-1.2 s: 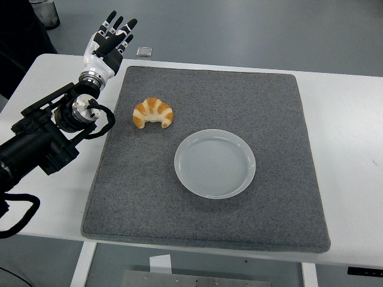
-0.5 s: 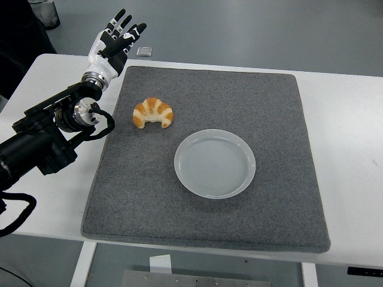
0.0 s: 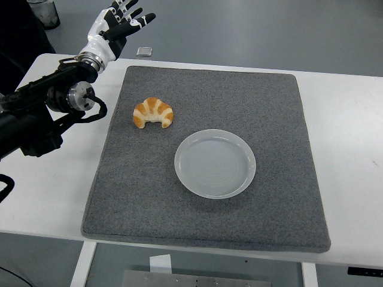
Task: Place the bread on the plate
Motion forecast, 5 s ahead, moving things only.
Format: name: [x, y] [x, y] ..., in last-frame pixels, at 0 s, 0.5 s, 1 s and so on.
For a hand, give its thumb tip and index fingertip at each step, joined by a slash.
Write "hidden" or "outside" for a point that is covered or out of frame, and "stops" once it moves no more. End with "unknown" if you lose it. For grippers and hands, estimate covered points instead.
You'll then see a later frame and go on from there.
croissant: [153, 112] [153, 112] [153, 112] [153, 112] [153, 112] [153, 112] [153, 112] [153, 112] [153, 111] [153, 109] [155, 69]
black and white robot hand: [154, 16]/[131, 0] [152, 42]/[147, 10] [144, 85]/[160, 41] [133, 107]/[153, 67] [140, 118]/[157, 80] [150, 125]/[166, 88] [158, 130]/[173, 93] [160, 128]/[175, 93] [161, 125]/[173, 101] [161, 119]/[171, 103] [164, 81]/[175, 64]

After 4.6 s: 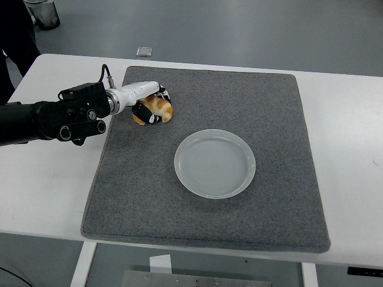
croissant: [153, 108] [156, 58] [170, 18] [222, 24] [245, 71] [236, 117] [219, 149] [214, 160] [211, 161] stops
black and white robot hand: [160, 118]/[171, 102] [165, 69]/[177, 53] [180, 32]/[194, 15] [228, 41]/[251, 23] [249, 87]/[276, 73] [238, 132]/[262, 123] [220, 161]/[243, 155] [215, 172]/[236, 166] [212, 173]/[233, 167] [211, 173]/[233, 166] [213, 173]/[251, 147]

